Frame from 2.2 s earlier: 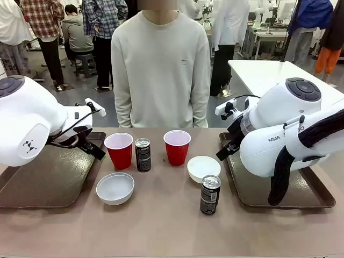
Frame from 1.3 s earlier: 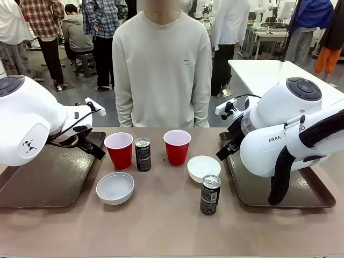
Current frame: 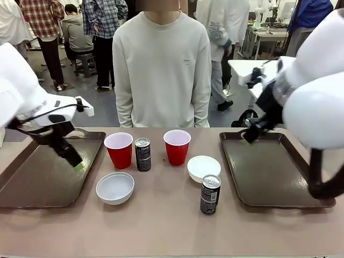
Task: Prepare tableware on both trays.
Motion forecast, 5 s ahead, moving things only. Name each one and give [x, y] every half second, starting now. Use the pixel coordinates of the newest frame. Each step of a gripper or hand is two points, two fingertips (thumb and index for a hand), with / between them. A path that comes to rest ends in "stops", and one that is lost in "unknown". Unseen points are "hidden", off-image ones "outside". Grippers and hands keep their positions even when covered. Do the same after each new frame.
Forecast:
robot's left gripper: [84, 168]/[69, 154] [64, 169]/[48, 155] [62, 167]/[48, 156] [17, 138]/[24, 147] outside/[3, 151] outside stops
robot's right gripper: [265, 127]/[243, 141] [303, 150]/[276, 162] [302, 154]/[277, 160] [336, 152]/[324, 134] outside outside stops

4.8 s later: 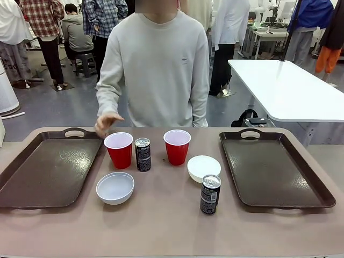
red plastic cup: [119, 150] [117, 146] [117, 132] [132, 95] [117, 93] [55, 142] [55, 144] stops
white bowl: [204, 169] [204, 169] [204, 169] [204, 169] [204, 169] [204, 169] [204, 169] [204, 169] [206, 169] [205, 170] [212, 148]
hand on the left: [124, 119]/[101, 130] [130, 131]/[103, 150] [130, 126]/[109, 142] [144, 95]/[137, 108] [129, 94]/[122, 104] [70, 138]/[42, 145] outside outside outside outside outside
robot's right gripper: outside outside/[334, 137] [294, 123]/[270, 111] [269, 117]/[241, 116] [267, 117]/[240, 116] [239, 142]/[214, 144] [237, 159]/[215, 162] [226, 166]/[215, 167] [221, 171]/[221, 171] [219, 168]/[218, 169] [228, 149]/[227, 149]

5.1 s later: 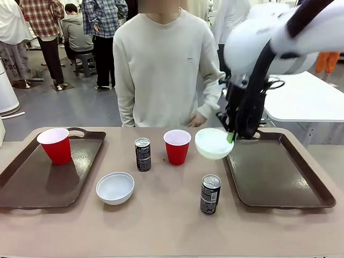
white bowl: [214, 144] [218, 139] [277, 145] [287, 149] [285, 149] [285, 153] [285, 162] [278, 164] [271, 167] [266, 170] [263, 176]
black soda can: [210, 195] [210, 195] [210, 195] [201, 145] [179, 62] [195, 67] [267, 131] [270, 136] [273, 141] [275, 145] [275, 145]
hand on the right: [187, 124]/[192, 128] [203, 146]/[212, 159] [198, 189]/[220, 198] [197, 142]/[201, 150] [188, 62]/[167, 65] [200, 65]/[190, 68] [259, 132]/[276, 130] outside outside outside outside
robot's right gripper: [230, 142]/[230, 142] [235, 138]/[234, 138] [298, 143]/[297, 143] [306, 147]/[305, 147] [307, 147]/[306, 147] [301, 149]/[300, 149] [303, 158]/[302, 158] [331, 161]/[330, 161] [294, 162]/[293, 162] [283, 168]/[282, 168] [279, 175]/[278, 175]

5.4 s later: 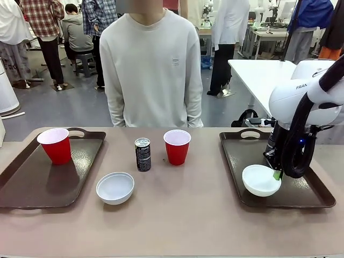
black soda can: [143, 155] [143, 155] [143, 155] [143, 155] [143, 155] [146, 133] [152, 79] [160, 55] [141, 81] [82, 127] [79, 137]
hand on the left: outside outside [133, 124]/[123, 130] [140, 131]/[127, 143] [150, 147]/[140, 154] [155, 130]/[146, 137] [163, 78]/[155, 89] [171, 54]/[162, 66] [148, 82]/[147, 88] [91, 124]/[77, 126] [88, 135]/[72, 138]
robot's left gripper: outside outside outside outside outside outside [8, 123]/outside [33, 131]/[10, 126] [62, 134]/[39, 129] [52, 135]/[30, 129] outside
robot's right gripper: [284, 178]/[271, 179] [285, 177]/[271, 177] [294, 159]/[268, 157] [297, 155]/[271, 153] [296, 156]/[270, 154] [292, 164]/[267, 156] [310, 169]/[297, 146] [340, 162]/[341, 132] outside stops

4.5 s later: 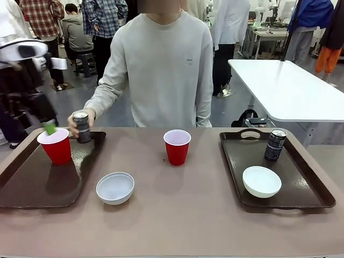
red plastic cup: [177, 147] [177, 147] [177, 147] [177, 147] [177, 147] [177, 147] [177, 147] [181, 144] [187, 139] [194, 133] [219, 137]
pale grey bowl: [115, 188] [115, 188] [115, 188] [115, 188] [115, 188] [115, 188] [115, 188] [108, 183] [98, 175] [87, 167] [67, 167]
black soda can: [82, 127] [79, 137] [79, 137] [79, 137] hidden hidden hidden hidden hidden [79, 137] [79, 137]
hand on the left: [91, 124]/[77, 126] [88, 135]/[72, 138] outside outside outside outside outside outside outside outside outside
hand on the right: outside outside outside outside outside outside outside outside outside [186, 124]/[209, 128] [206, 132]/[231, 135]
robot's left gripper: [52, 135]/[30, 129] outside [46, 143]/[17, 140] [93, 166]/[64, 160] [94, 166]/[66, 161] [110, 192]/[85, 186] [111, 190]/[96, 188] [112, 192]/[98, 190] [106, 191]/[104, 191] [86, 171]/[85, 171] [49, 167]/[48, 167]

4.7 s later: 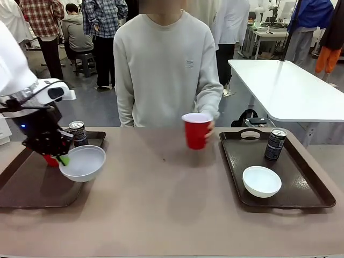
red plastic cup: [197, 131] [234, 141] [248, 145] stops
pale grey bowl: [82, 163] [57, 170] [50, 176] [54, 182] [51, 184] stops
hand on the right: [186, 124]/[209, 128] [220, 136]/[246, 139] outside outside outside outside outside outside outside outside outside
robot's left gripper: [70, 165]/[69, 165] [37, 168]/[36, 168] [36, 178]/[34, 178] [43, 181]/[34, 181] [52, 183]/[27, 183] [54, 172]/[23, 172] [50, 149]/[17, 149] [50, 151]/[16, 150] [50, 151]/[16, 150] [59, 151]/[35, 160] [7, 132]/[0, 161]

